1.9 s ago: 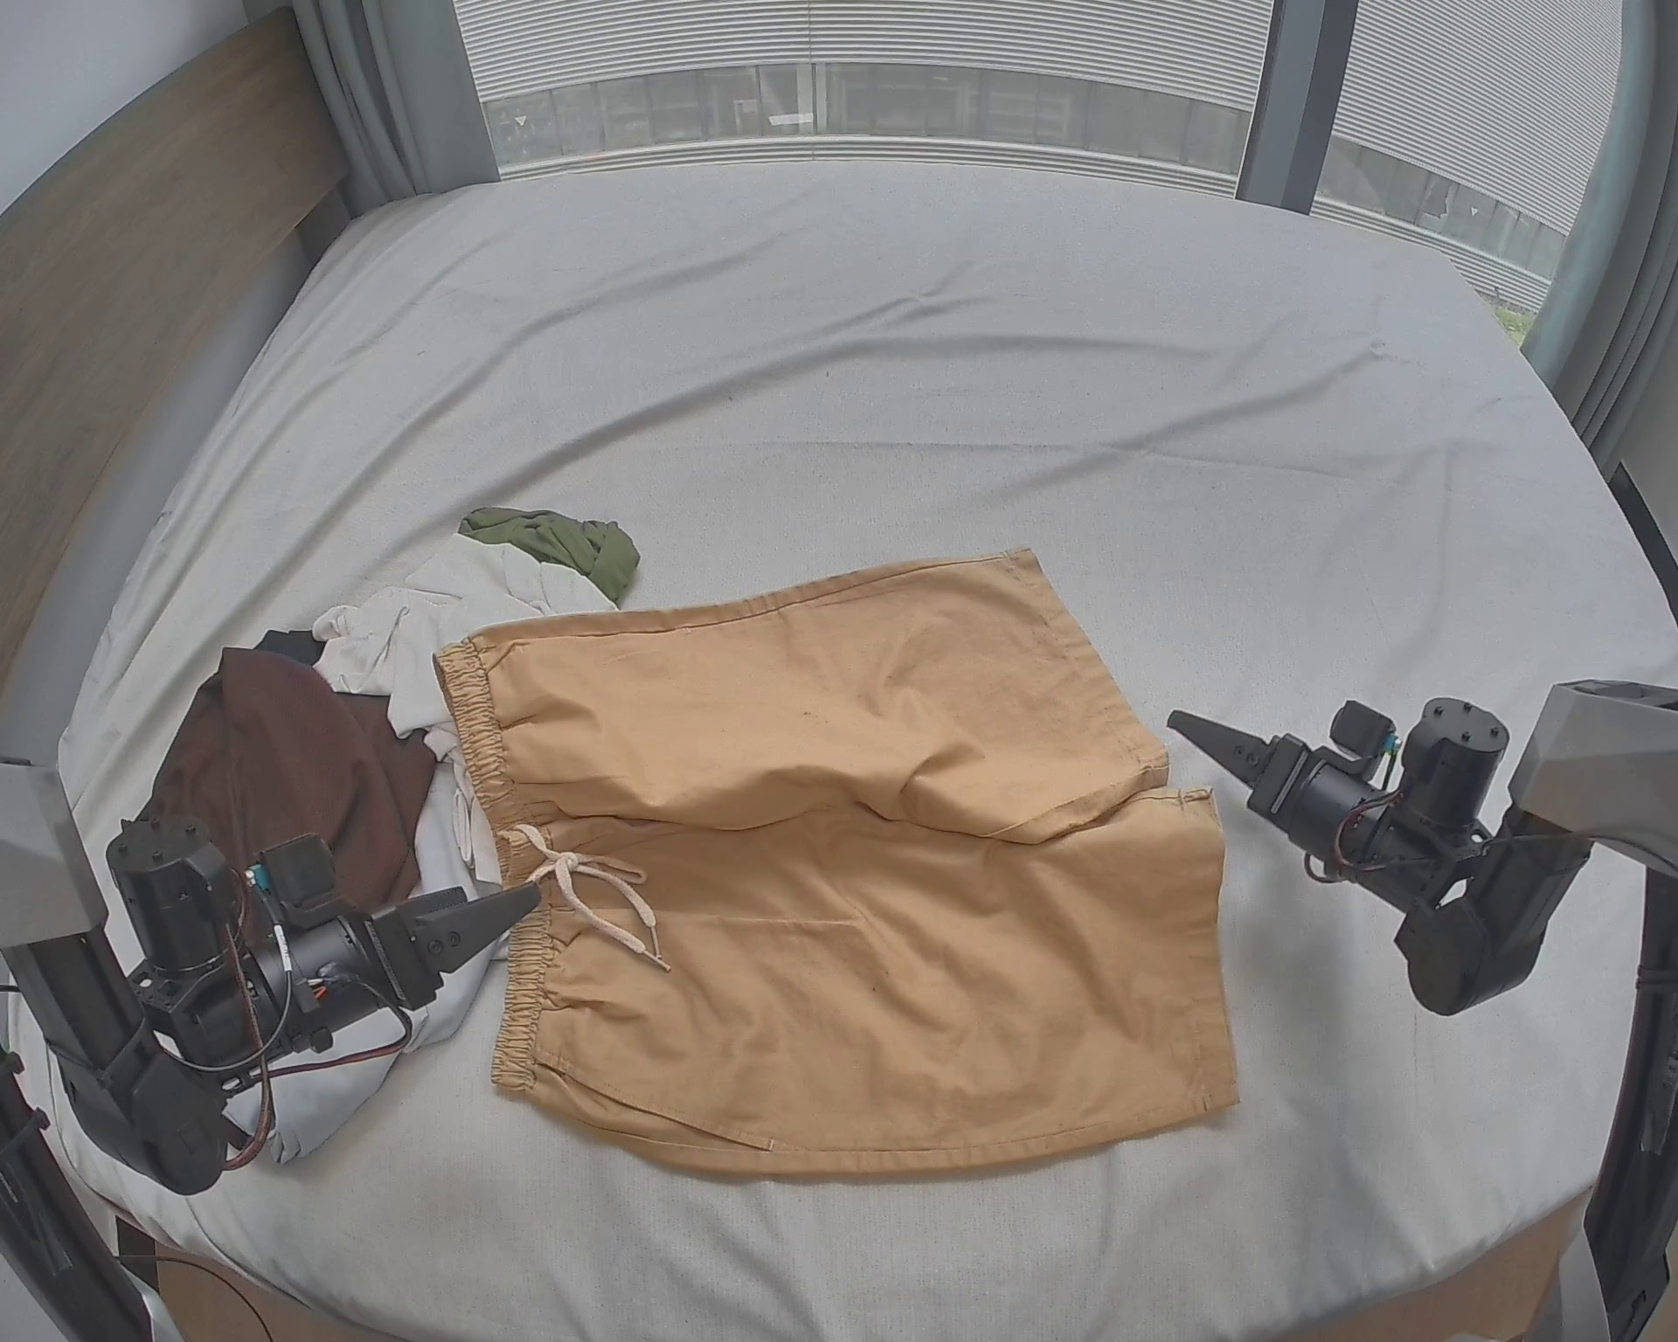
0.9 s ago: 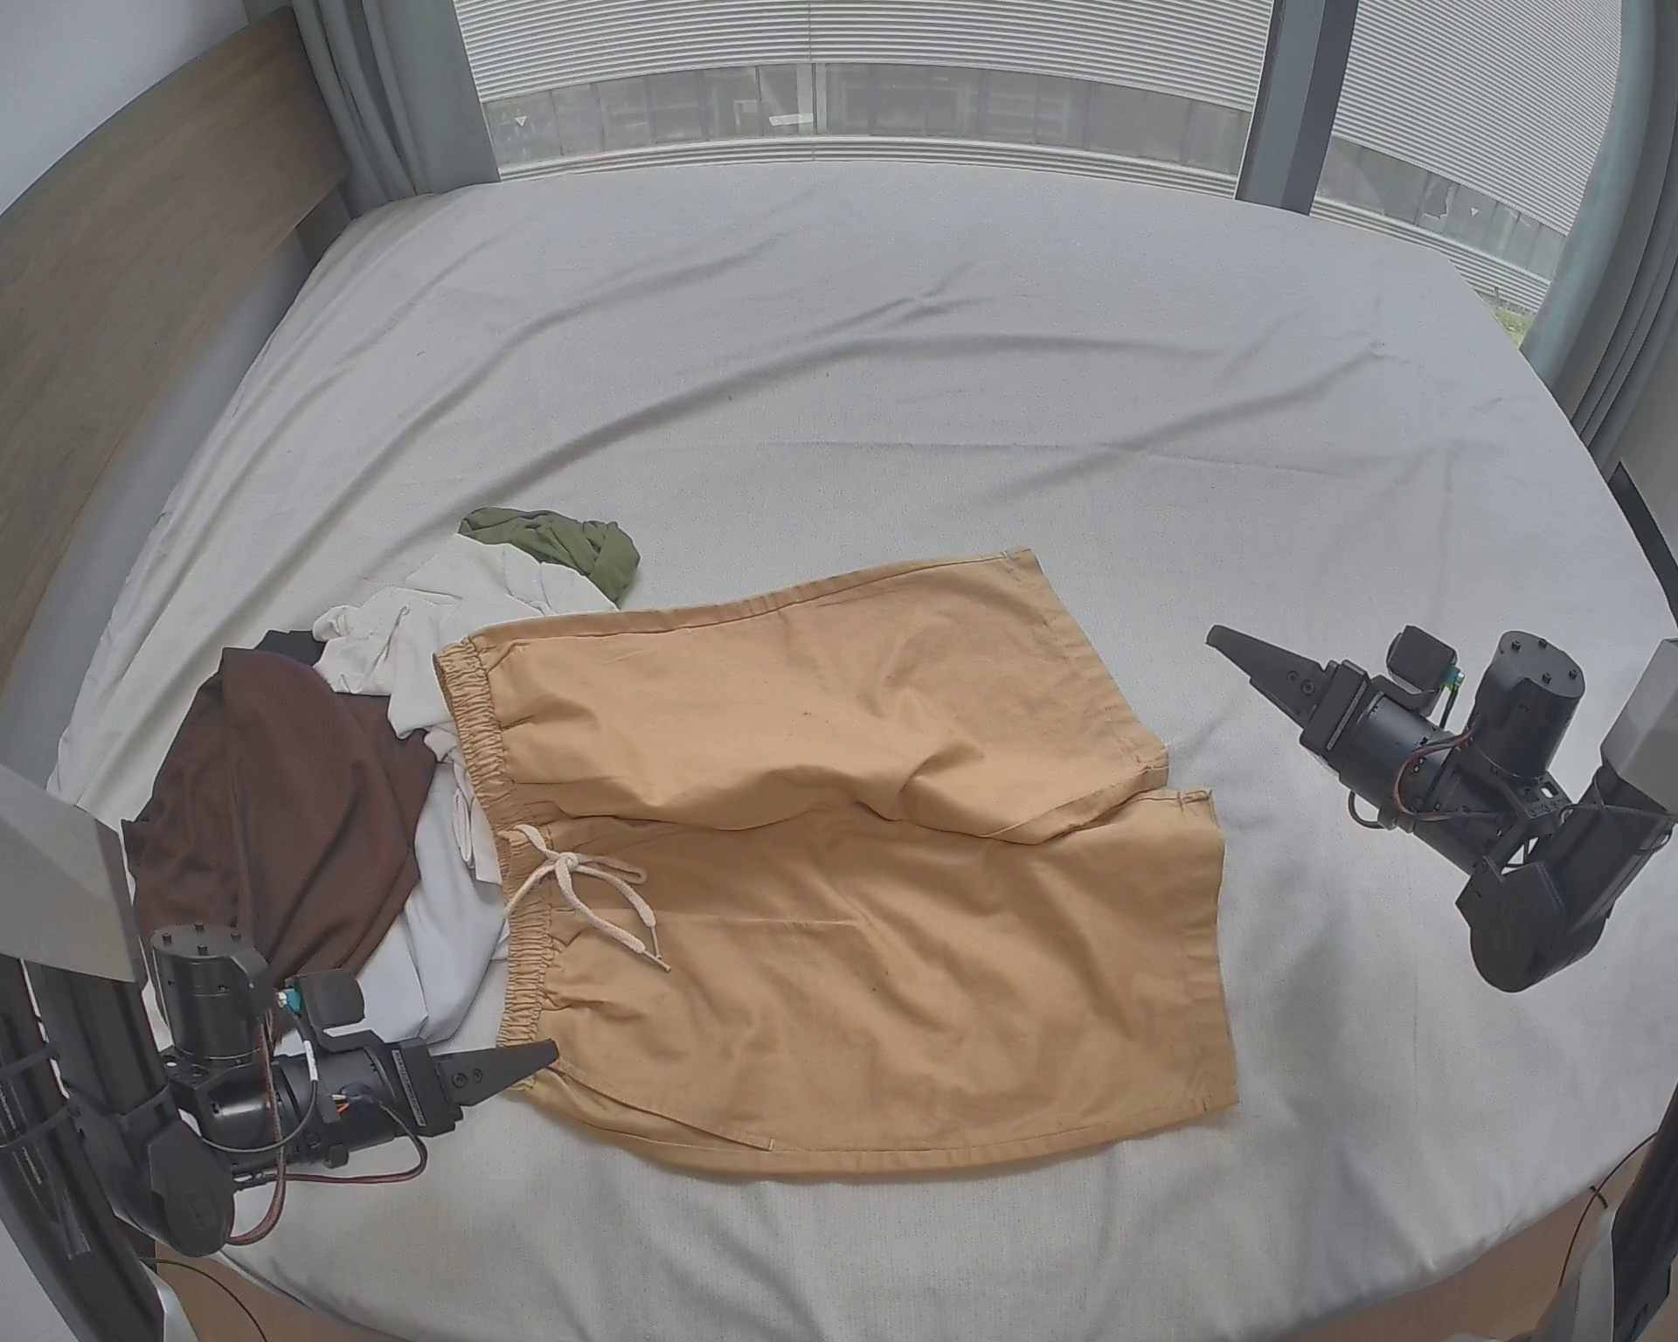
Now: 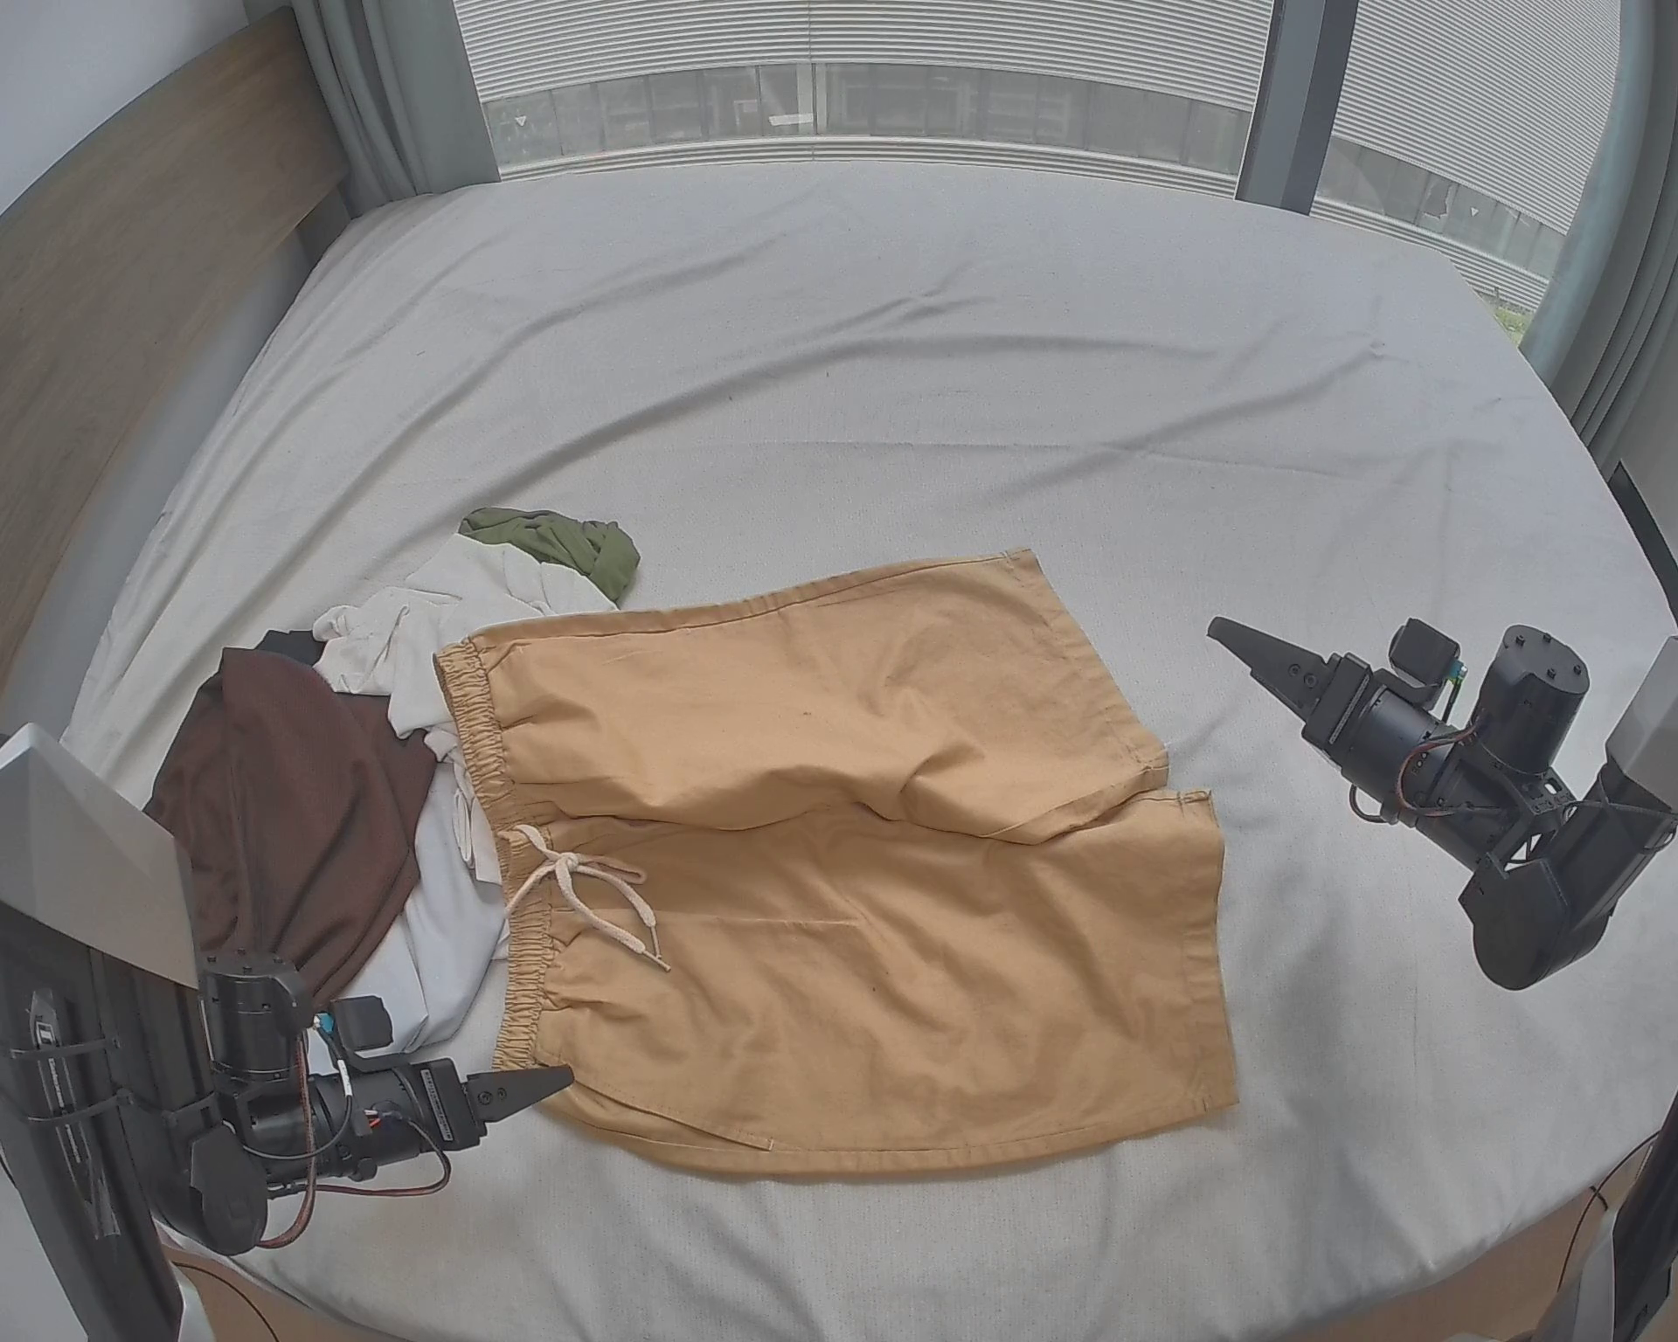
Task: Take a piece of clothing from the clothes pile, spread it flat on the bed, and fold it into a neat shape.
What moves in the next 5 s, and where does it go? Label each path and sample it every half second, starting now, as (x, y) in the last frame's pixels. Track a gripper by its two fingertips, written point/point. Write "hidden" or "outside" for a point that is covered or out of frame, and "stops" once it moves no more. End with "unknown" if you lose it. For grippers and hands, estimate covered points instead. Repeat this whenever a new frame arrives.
robot's left gripper: (493, 1083)/(568, 1073) (508, 1071)/(572, 1063) (538, 1078)/(544, 1077) (529, 1089)/(535, 1088) (532, 1090)/(537, 1090) (532, 1091)/(538, 1090) (532, 1090)/(538, 1090) (541, 1090)/(547, 1091) (531, 1087)/(536, 1090) (475, 1087)/(480, 1089) (461, 1087)/(465, 1089)
robot's right gripper: (1219, 619)/(1260, 660) (1218, 620)/(1259, 662) (1204, 700)/(1259, 718) (1208, 973)/(1282, 949) (1204, 1088)/(1276, 1059) (1175, 1115)/(1245, 1087) (1195, 1096)/(1208, 1091) (1198, 1100)/(1202, 1099) (1203, 1086)/(1206, 1084) (1203, 1127)/(1206, 1125) (1201, 1102)/(1204, 1099)

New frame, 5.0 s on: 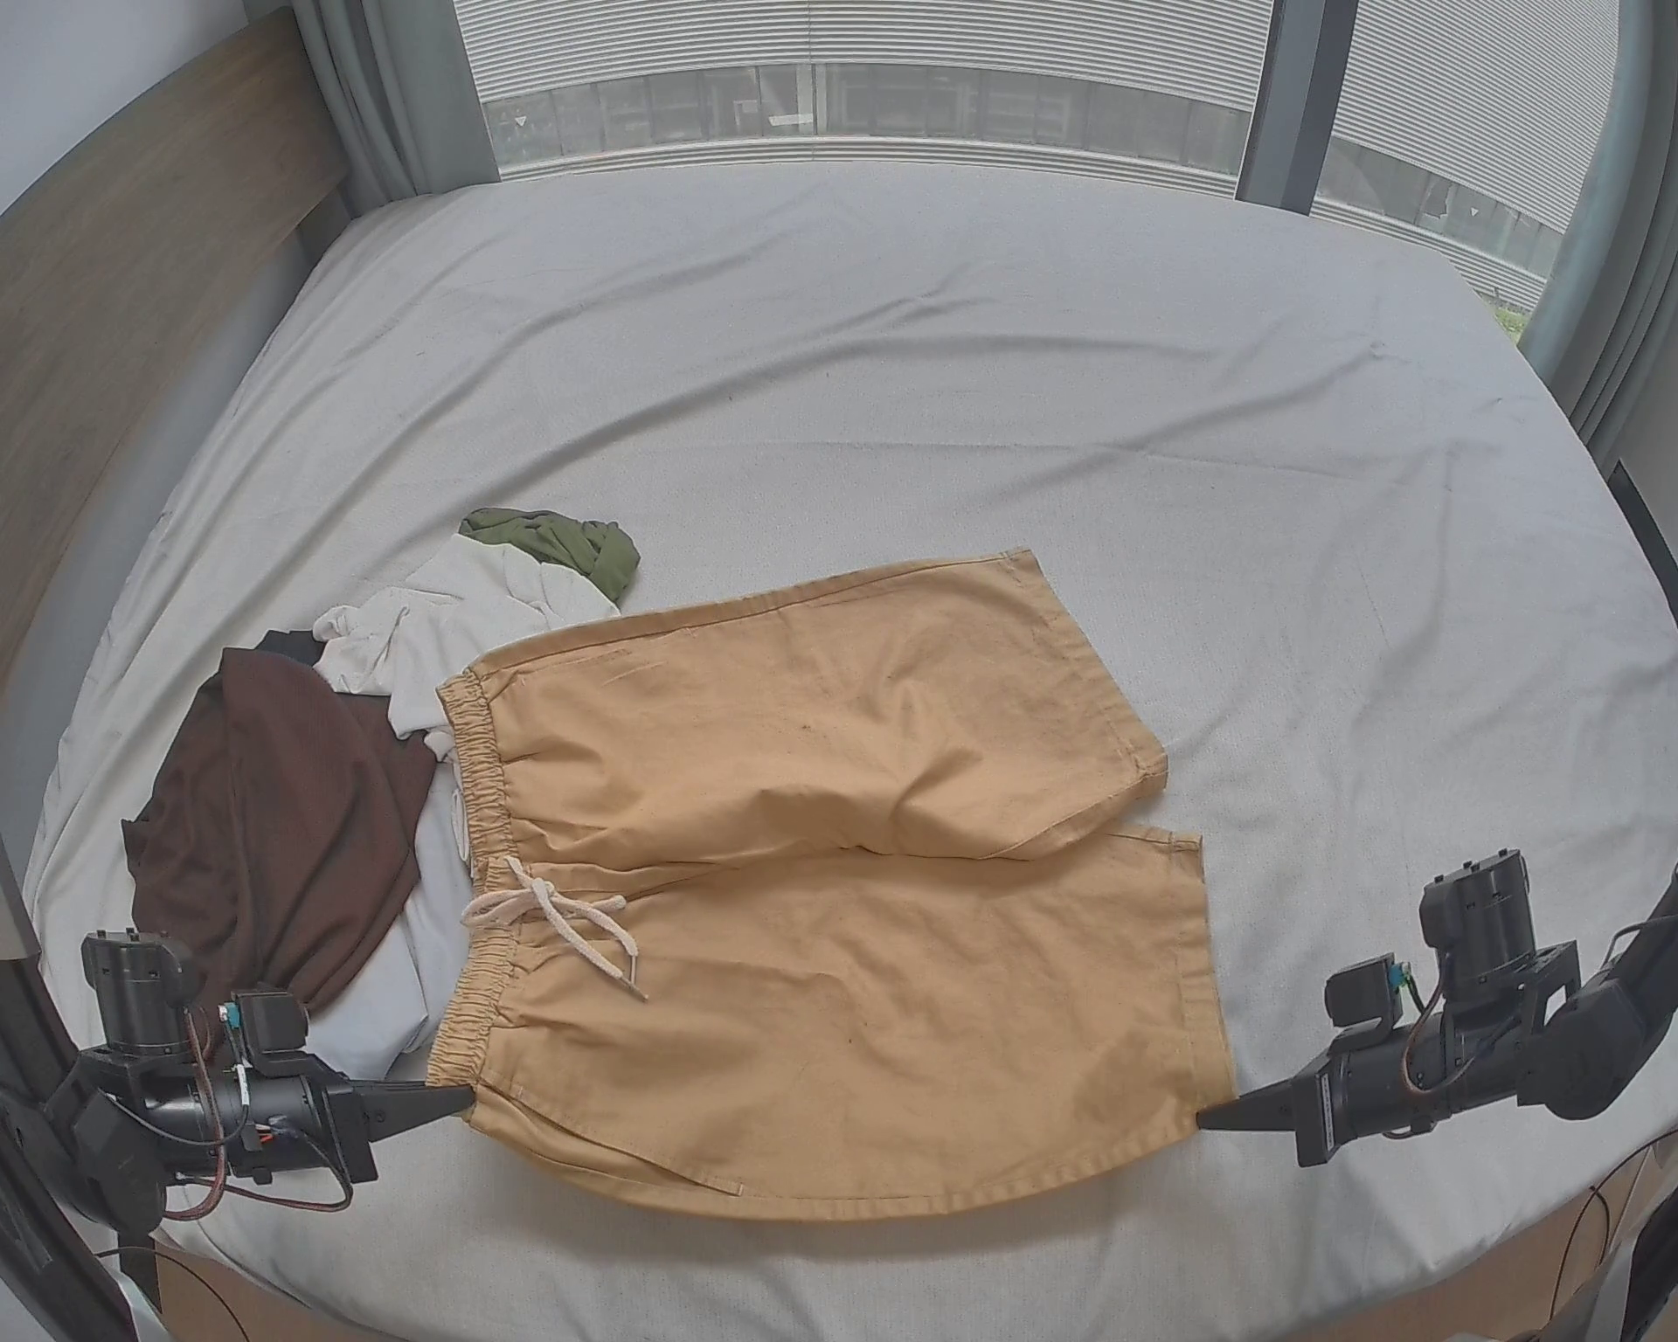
tan drawstring shorts: (829, 896) (827, 833) (828, 785) (834, 761) (843, 741) (847, 728) (842, 721) (836, 713) (831, 708) (811, 726) (800, 736)
robot's left gripper: (461, 1087)/(465, 1089) (451, 929)/(454, 929) (466, 875)/(470, 875) (461, 855)/(465, 854) (442, 817)/(446, 815) (425, 761)/(428, 758) (424, 738)/(428, 734) (459, 716)/(464, 712) (453, 702)/(459, 697) (397, 696)/(452, 633) (416, 701)/(472, 642)
robot's right gripper: (1201, 1102)/(1204, 1099) (1198, 906)/(1201, 905) (1181, 759)/(1185, 759) (1160, 625)/(1163, 626) (1137, 570)/(1141, 571) (1111, 498)/(1114, 500) (1079, 475)/(1083, 476) (1054, 503)/(1057, 505) (1038, 501)/(1041, 503) (1006, 471)/(1079, 499) (1059, 584)/(1124, 621)

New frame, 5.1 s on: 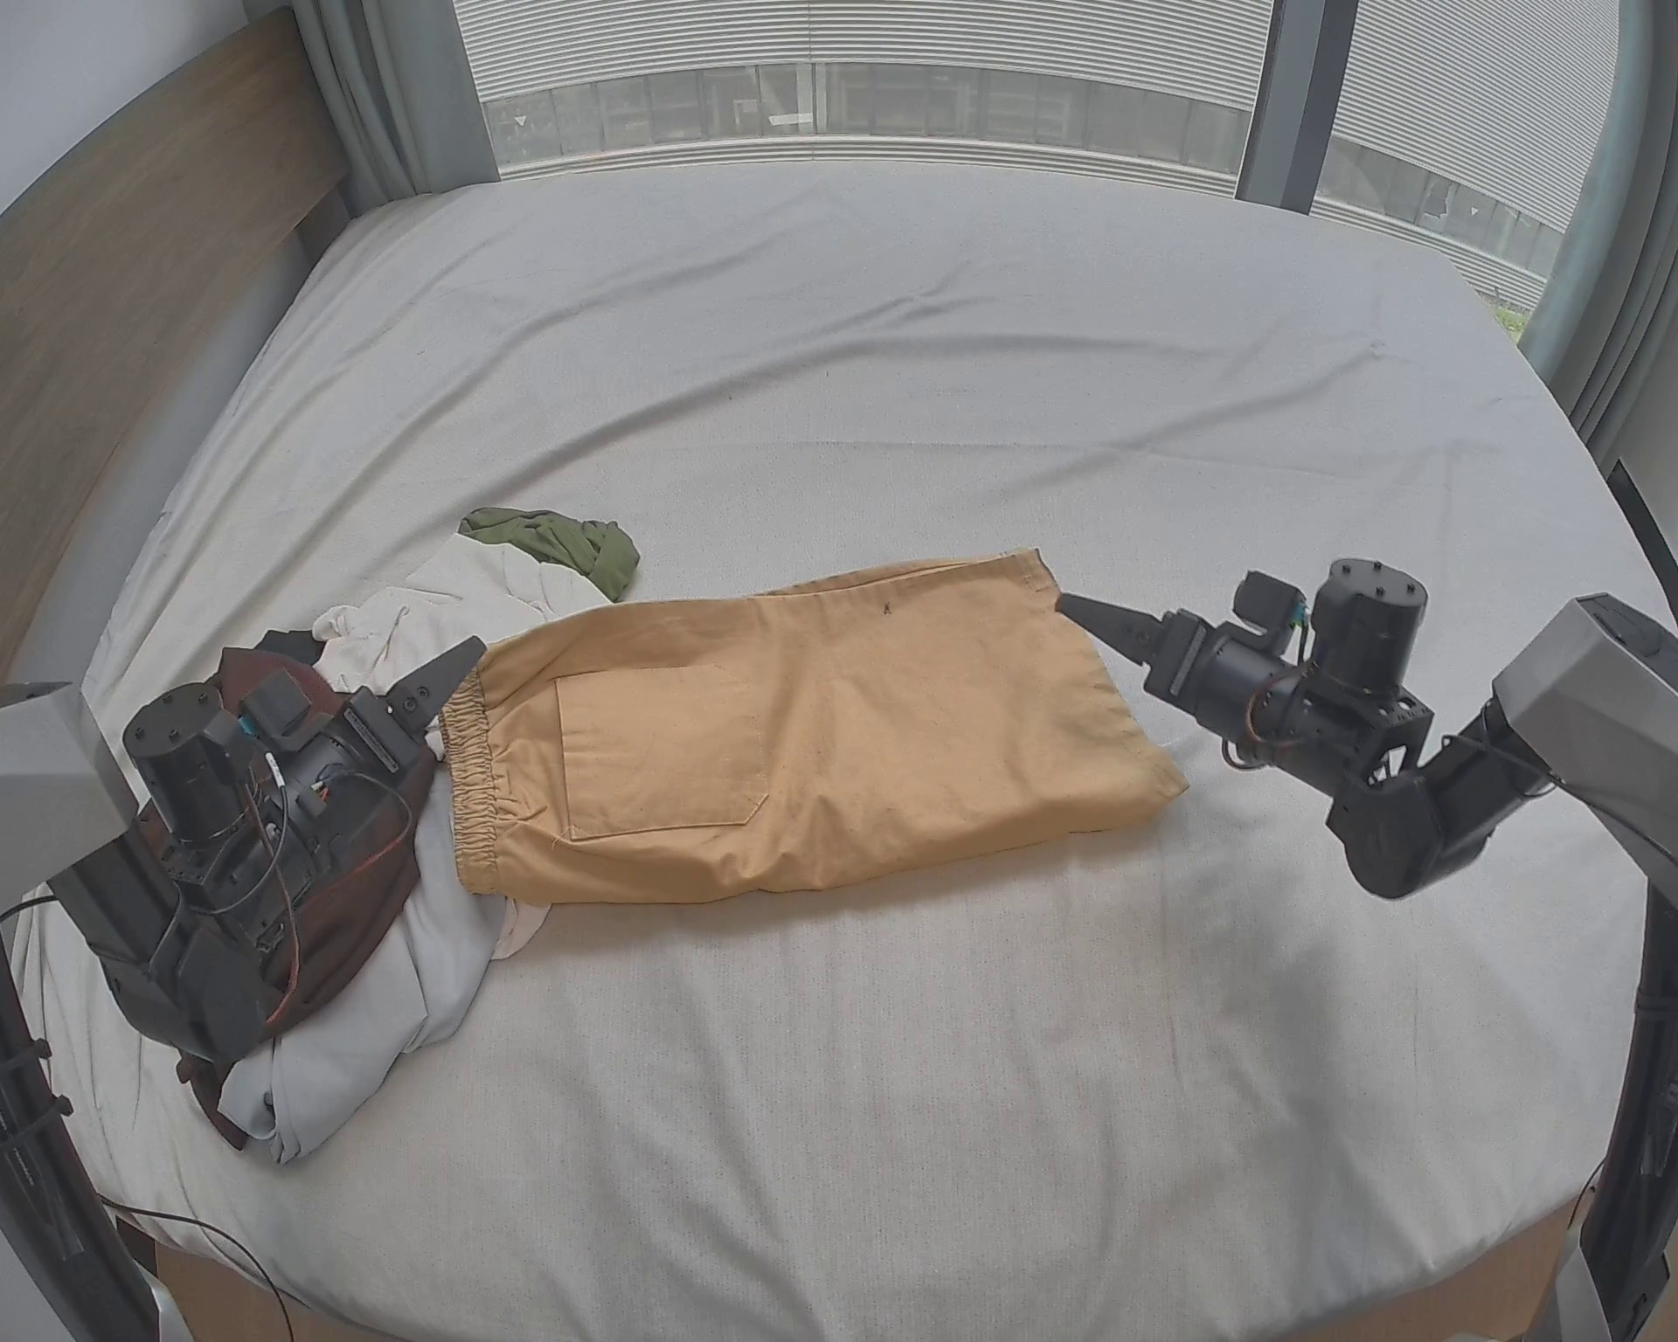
tan drawstring shorts: (800, 736) (800, 736) (800, 736) (800, 736) (800, 736) (804, 743) (817, 777) (871, 858) (915, 903) (939, 920) (939, 920)
robot's left gripper: (424, 711)/(481, 655) (470, 782)/(541, 752) (474, 791)/(547, 762) (476, 796)/(550, 769) (474, 793)/(548, 764) (474, 791)/(547, 763) (473, 790)/(545, 761) (474, 789)/(546, 760) (476, 795)/(549, 765) (483, 800)/(556, 772) (491, 830)/(564, 803)
robot's right gripper: (1070, 610)/(1132, 647) (1107, 776)/(1168, 802) (1095, 817)/(1160, 840) (1045, 785)/(1111, 809) (1005, 768)/(1067, 796) (1033, 801)/(1037, 803) (1048, 854)/(1053, 856) (1113, 974)/(1117, 973) (1192, 1015)/(1197, 1014) (1203, 972)/(1284, 971) (1236, 862)/(1311, 870)

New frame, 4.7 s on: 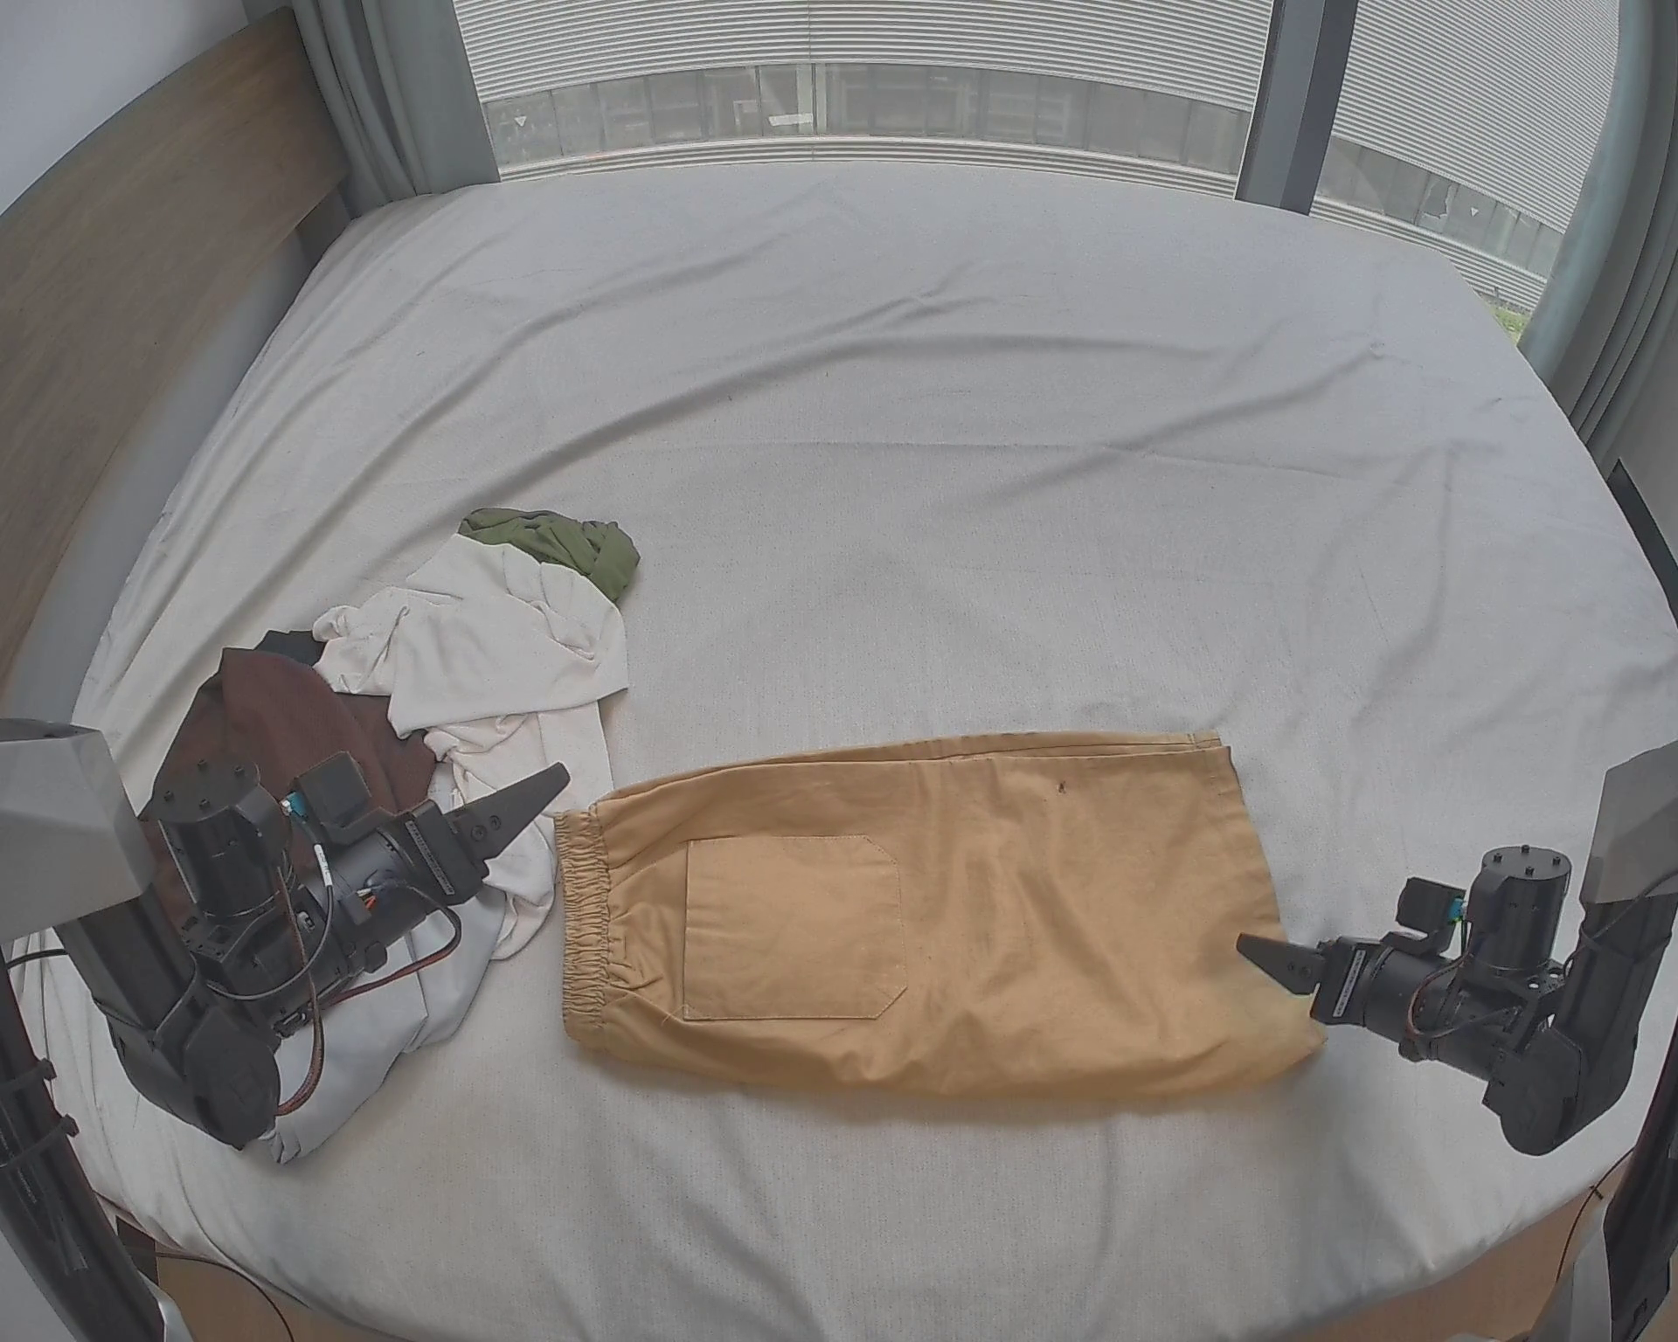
tan drawstring shorts: (939, 920) (939, 920) (939, 920) (939, 920) (940, 920) (941, 920) (941, 920) (866, 935) (830, 936) (880, 936) (929, 937)
robot's left gripper: (487, 804)/(561, 777) (495, 864)/(568, 839) (539, 959)/(620, 945) (599, 1002)/(681, 976) (638, 973)/(696, 904) (622, 915)/(672, 836) (632, 912)/(640, 902) (522, 915)/(533, 908) (478, 886)/(489, 879) (635, 870)/(648, 866) (825, 864)/(840, 860)
robot's right gripper: (1248, 923)/(1325, 931) (1169, 824)/(1246, 824) (1102, 780)/(1178, 772) (1107, 767)/(1183, 760) (1107, 766)/(1184, 758) (1103, 773)/(1180, 763) (1094, 789)/(1172, 778) (1086, 807)/(1164, 794) (1069, 824)/(1148, 807) (1084, 802)/(1162, 788) (1135, 726)/(1208, 725)

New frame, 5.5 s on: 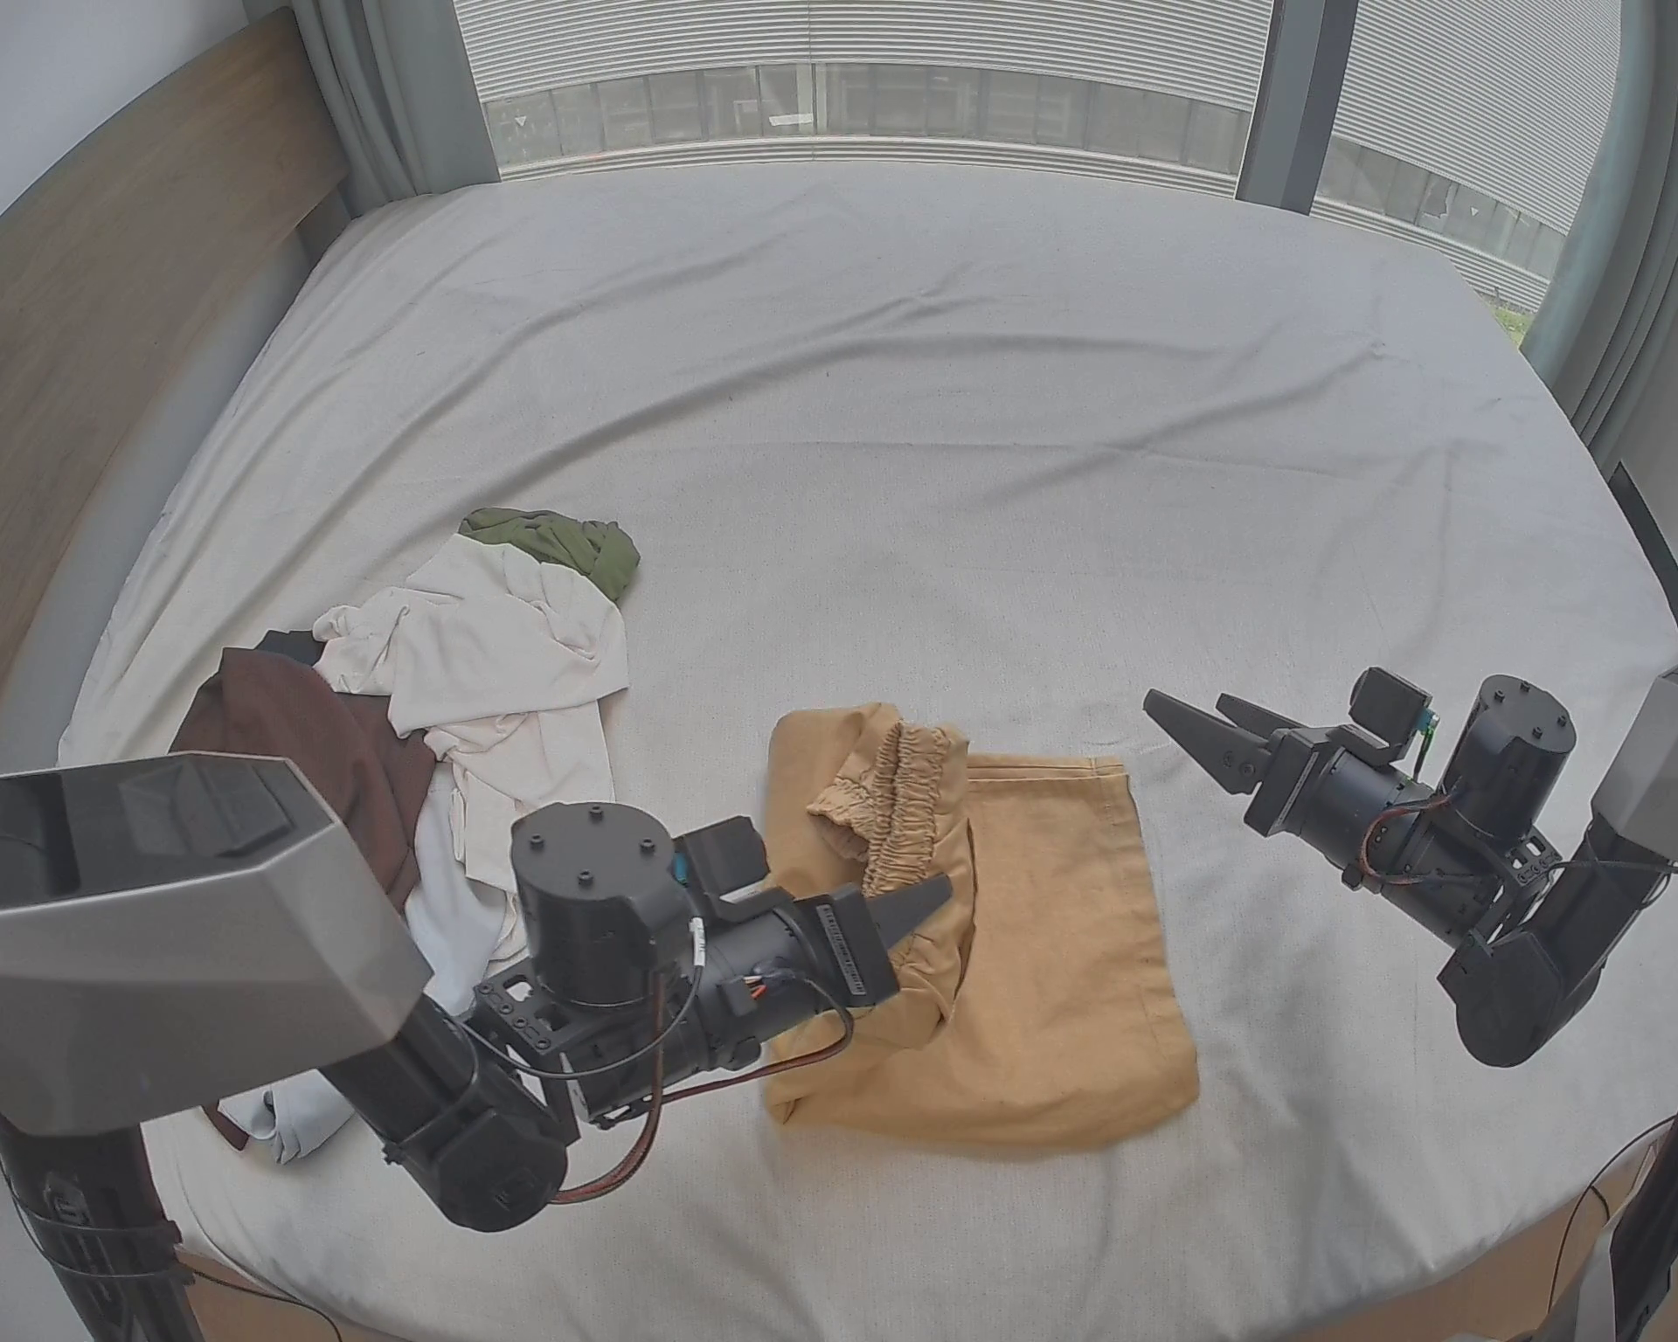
robot's left gripper: (935, 892)/(952, 888) (995, 919)/(1013, 916) (1016, 925)/(1034, 922) (984, 930)/(1107, 907) (808, 848)/(930, 817) (557, 813)/(670, 818) (450, 835)/(551, 882) (437, 918)/(537, 987) (442, 928)/(541, 997) (445, 936)/(544, 1005) (447, 940)/(546, 1009)
robot's right gripper: (1157, 689)/(1227, 692) (1155, 687)/(1226, 690) (1155, 686)/(1226, 689) (1154, 690)/(1225, 693) (1131, 721)/(1203, 719) (1105, 751)/(1179, 744) (1096, 833)/(1177, 813) (1123, 940)/(1207, 914) (1097, 980)/(1182, 952) (1082, 997)/(1167, 967) (1093, 993)/(1179, 961)

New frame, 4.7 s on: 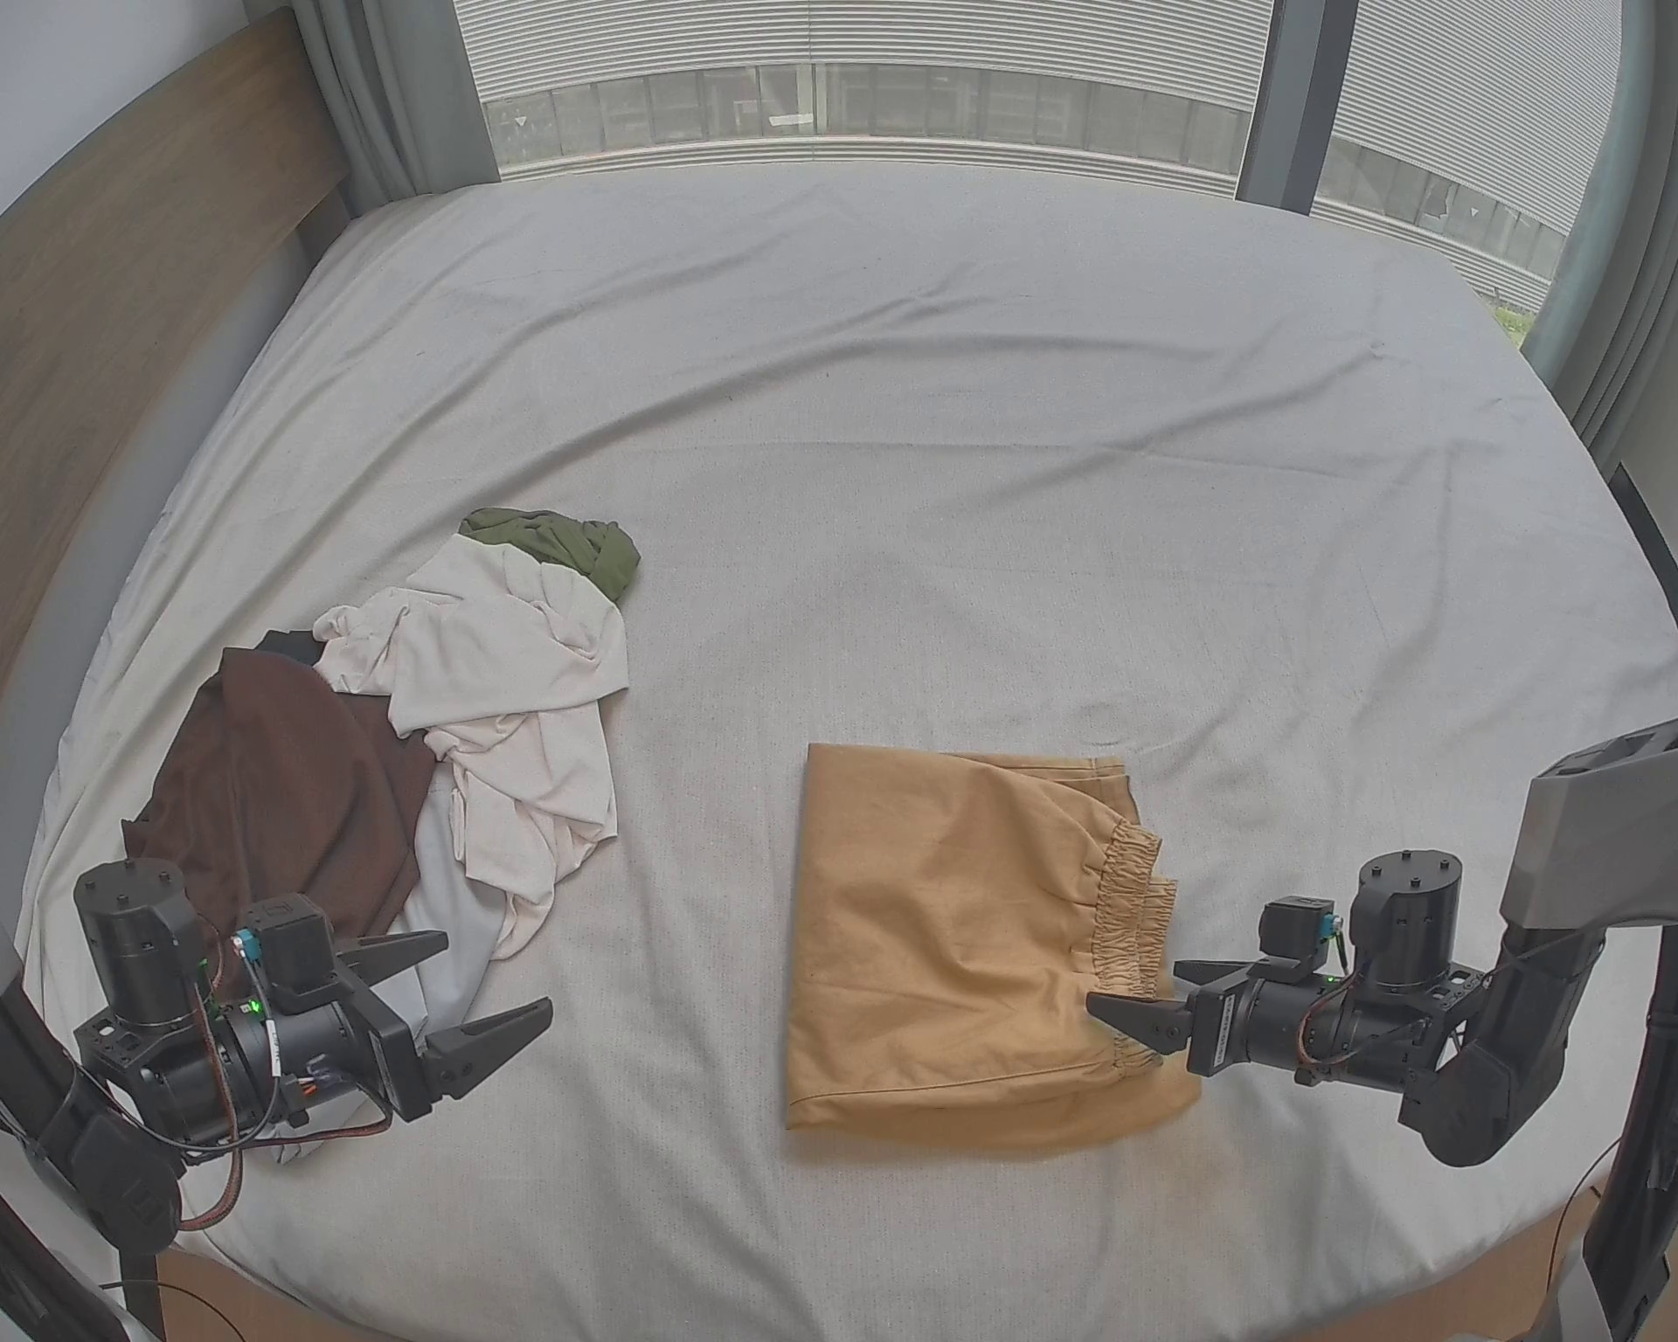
tan drawstring shorts: (983, 949) (983, 949) (983, 949) (991, 949) (1000, 949) (1003, 949) (1000, 949) (994, 949) (982, 952) (964, 954) (913, 899)
robot's left gripper: (446, 937)/(545, 1007) (447, 938)/(546, 1008) (446, 938)/(545, 1009) (450, 941)/(549, 1011) (453, 943)/(552, 1014) (453, 942)/(553, 1013) (458, 946)/(557, 1018) (459, 946)/(558, 1018) (458, 946)/(557, 1017) (447, 922)/(547, 994) (430, 898)/(531, 969)
robot's right gripper: (1095, 990)/(1180, 961) (1082, 1008)/(1169, 975) (1067, 1026)/(1146, 996) (1120, 1020)/(1131, 1016) (1146, 1017)/(1157, 1012) (1110, 1015)/(1196, 983) (1103, 1038)/(1187, 1010) (1053, 1007)/(1117, 1001) (1057, 1025)/(1090, 1023) (1026, 1006)/(1038, 1004) (966, 869)/(977, 866)

